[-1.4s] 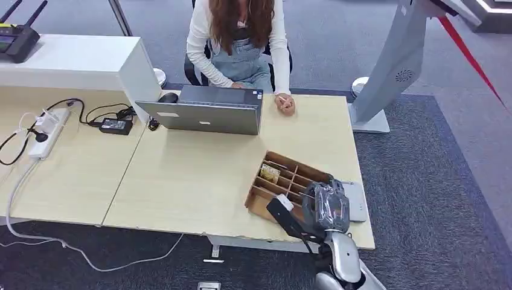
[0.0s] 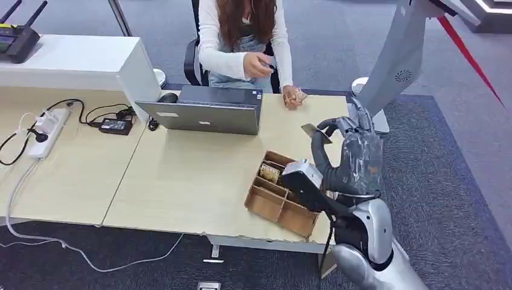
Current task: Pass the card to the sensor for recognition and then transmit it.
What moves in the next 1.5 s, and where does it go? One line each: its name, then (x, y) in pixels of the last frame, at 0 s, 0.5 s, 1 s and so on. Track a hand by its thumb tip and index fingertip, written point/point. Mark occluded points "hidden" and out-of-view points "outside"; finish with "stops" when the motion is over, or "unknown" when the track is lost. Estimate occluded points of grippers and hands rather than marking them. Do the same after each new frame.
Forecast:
small tan card: (316, 133) (286, 83) (262, 91) (290, 81)
five-fingered robot hand: (318, 135)/(319, 127) (285, 87)/(286, 75) (259, 96)/(265, 86) (238, 123)/(262, 81)
human hand on the left: (270, 62)/(272, 71) (282, 70)/(263, 87) (260, 85)/(251, 91) (285, 79)/(279, 83)

